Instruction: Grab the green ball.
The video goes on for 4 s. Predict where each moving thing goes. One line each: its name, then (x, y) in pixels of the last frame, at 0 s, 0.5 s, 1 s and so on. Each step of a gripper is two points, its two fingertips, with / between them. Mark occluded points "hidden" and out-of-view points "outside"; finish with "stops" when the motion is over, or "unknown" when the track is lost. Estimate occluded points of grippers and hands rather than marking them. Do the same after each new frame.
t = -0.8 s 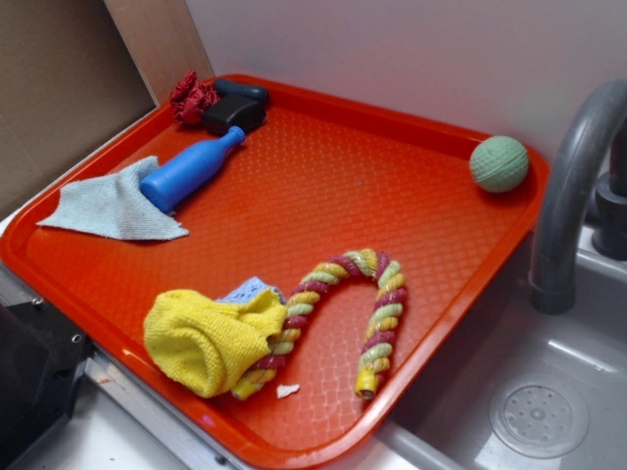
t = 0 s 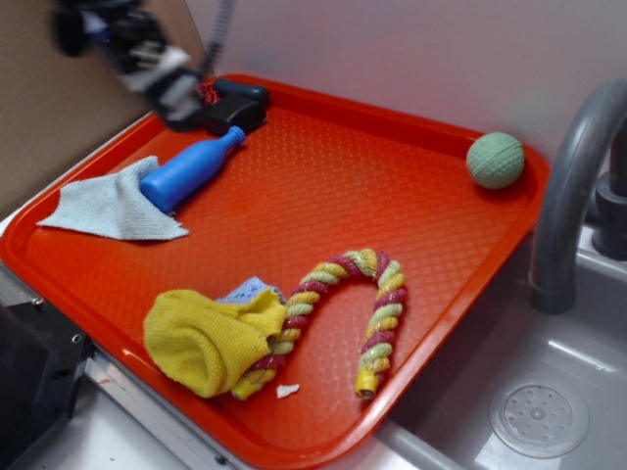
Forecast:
green ball: (495, 161) (495, 161) (495, 161) (495, 161) (495, 161) (499, 161) (504, 163) (507, 164) (478, 163)
robot's right gripper: (144, 61)/(185, 100) (326, 104)/(364, 152) (331, 103)/(369, 151) (444, 133)/(482, 185) (468, 126)/(519, 168) (468, 159)/(526, 194) (489, 170)/(544, 207) (522, 191)/(556, 215) (506, 198)/(531, 217)

